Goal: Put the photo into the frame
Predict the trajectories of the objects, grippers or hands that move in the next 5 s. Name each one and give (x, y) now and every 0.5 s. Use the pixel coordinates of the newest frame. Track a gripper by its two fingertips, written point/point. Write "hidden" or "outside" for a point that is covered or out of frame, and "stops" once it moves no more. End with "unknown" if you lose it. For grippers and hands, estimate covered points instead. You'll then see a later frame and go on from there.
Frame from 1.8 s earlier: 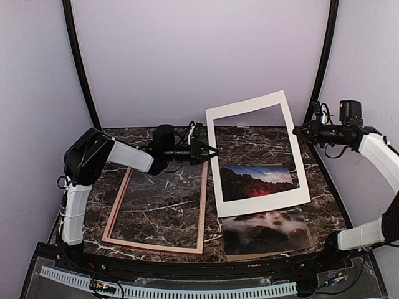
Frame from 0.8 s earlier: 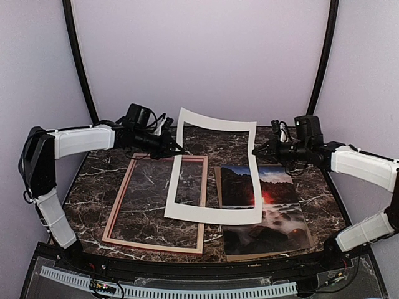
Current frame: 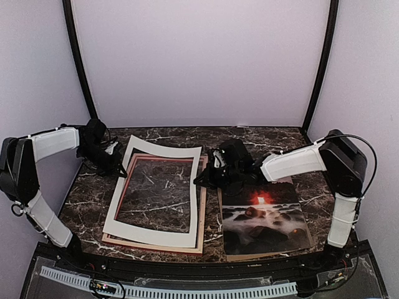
white mat board: (158, 192) (157, 194) (159, 196) (160, 197) (160, 198) (164, 196) (190, 179) (242, 180) (252, 186) (251, 189) (250, 190)
robot's left gripper: (126, 176)/(126, 176) (125, 180)/(126, 180) (126, 182)/(128, 181) (126, 186)/(130, 184) (125, 187)/(132, 184) (126, 187)/(132, 184) (128, 175)/(135, 172) (124, 165)/(137, 161) (126, 157)/(140, 153) (132, 154)/(147, 152) (143, 148)/(156, 150)
robot's right gripper: (195, 182)/(195, 182) (195, 185)/(195, 185) (196, 184)/(196, 184) (196, 186)/(197, 186) (196, 187)/(199, 188) (198, 187)/(198, 187) (218, 161)/(218, 161) (281, 169)/(281, 169) (293, 174)/(293, 174) (290, 173)/(297, 174) (275, 163)/(286, 164)

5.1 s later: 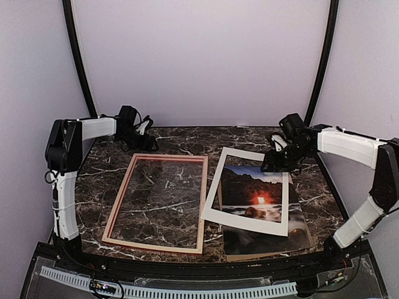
white mat board: (250, 190) (250, 190) (250, 190) (260, 181) (264, 178) (264, 178) (264, 178) (266, 176) stops
wooden picture frame: (161, 201) (161, 201) (161, 201) (158, 204) (156, 205) (157, 206) (165, 205) (171, 204) stops
clear acrylic sheet: (162, 200) (162, 200) (162, 200) (158, 204) (156, 205) (157, 205) (165, 205) (171, 204) stops
sunset landscape photo: (261, 207) (261, 207) (261, 207) (270, 202) (274, 199) stops
brown backing board: (259, 209) (259, 209) (259, 209) (269, 204) (274, 201) stops
robot's left gripper: (146, 148)/(159, 150) (153, 153)/(163, 153) (151, 153)/(160, 154) (142, 157)/(152, 156) (135, 161)/(145, 159) (134, 160)/(146, 157) (134, 160)/(147, 158) (141, 163)/(153, 166) (138, 164)/(149, 167) (137, 165)/(146, 167) (140, 166)/(144, 166)
robot's right gripper: (262, 169)/(272, 170) (212, 203)/(222, 200) (209, 229)/(218, 224) (224, 221)/(233, 219) (210, 218)/(223, 216) (197, 221)/(209, 218) (205, 212)/(209, 210) (220, 199)/(223, 197) stops

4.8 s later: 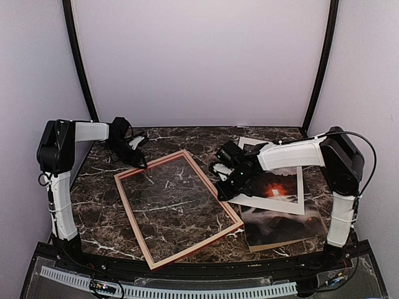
clear acrylic sheet: (173, 203) (173, 203) (173, 203) (173, 203) (173, 203) (173, 202) (173, 202) (172, 198) (172, 192) (174, 188) (173, 185)
robot's left gripper: (140, 166)/(146, 168) (139, 164)/(142, 164) (134, 160)/(140, 159) (135, 164)/(142, 161) (138, 166)/(141, 165) (140, 163)/(140, 163) (138, 160)/(138, 160) (136, 147)/(136, 147) (139, 134)/(139, 134) (145, 129)/(146, 129) (145, 126)/(145, 126)
robot's right gripper: (220, 199)/(222, 198) (219, 199)/(222, 198) (219, 199)/(222, 198) (219, 199)/(222, 198) (219, 199)/(222, 198) (219, 199)/(222, 198) (219, 199)/(222, 198) (212, 192)/(222, 189) (198, 162)/(211, 159) (196, 164)/(207, 161) (196, 172)/(203, 168)

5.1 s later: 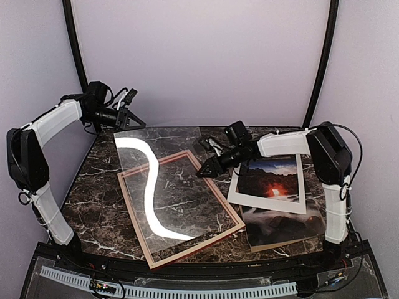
clear acrylic sheet: (173, 184) (172, 181) (177, 172) (206, 144) (209, 144) (211, 152) (213, 161) (199, 163) (168, 168) (167, 192) (170, 199)
robot's left gripper: (145, 126)/(145, 126) (143, 128)/(143, 128) (131, 127)/(137, 123) (106, 162)/(122, 155) (115, 184)/(128, 180) (122, 188)/(130, 186) (128, 173)/(134, 173) (123, 166)/(139, 162) (77, 140)/(95, 129) (83, 155)/(100, 144) (93, 157)/(111, 148)
robot's right gripper: (198, 175)/(203, 172) (205, 173)/(205, 172) (206, 160)/(206, 160) (231, 130)/(231, 130) (237, 130)/(237, 130) (237, 138)/(237, 138) (238, 144)/(238, 144) (230, 146)/(230, 146) (192, 149)/(192, 149) (197, 191)/(197, 191) (197, 190)/(197, 190)

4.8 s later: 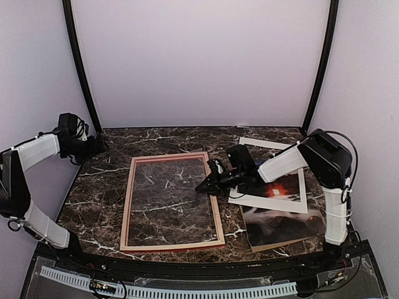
clear acrylic sheet: (170, 199) (170, 198) (170, 197) (170, 197) (170, 197) (170, 197) (170, 197) (170, 199) (170, 199) (168, 197) (159, 187)
robot's left gripper: (91, 157)/(109, 148) (93, 157)/(111, 148) (94, 158)/(111, 149) (94, 158)/(111, 149) (94, 158)/(111, 149) (94, 158)/(111, 149) (94, 159)/(112, 150) (100, 160)/(118, 151) (117, 162)/(135, 156) (116, 162)/(135, 155) (108, 153)/(128, 147)
robot's right gripper: (197, 190)/(197, 190) (197, 188)/(197, 188) (199, 188)/(199, 188) (199, 188)/(199, 188) (199, 188)/(199, 188) (199, 189)/(199, 189) (199, 189)/(199, 189) (198, 190)/(200, 191) (198, 191)/(201, 193) (195, 188)/(195, 188) (189, 167)/(189, 167)

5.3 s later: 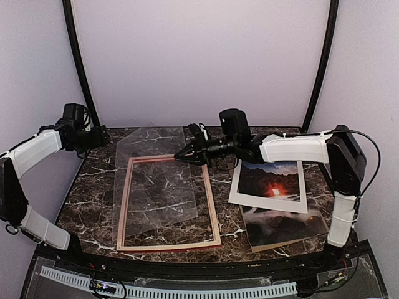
clear acrylic sheet: (153, 179) (161, 193) (164, 199) (165, 199) stops
robot's left gripper: (89, 146)/(110, 138) (82, 141)/(102, 133) (88, 145)/(108, 137) (90, 146)/(109, 138) (91, 147)/(109, 139) (91, 147)/(110, 139) (91, 147)/(110, 139) (91, 148)/(110, 139) (91, 148)/(110, 139) (92, 148)/(111, 140) (95, 149)/(114, 141)
robot's right gripper: (176, 159)/(176, 159) (181, 185)/(181, 185) (192, 190)/(192, 190) (193, 190)/(193, 190) (194, 188)/(194, 188) (194, 189)/(194, 189) (195, 189)/(195, 189) stops

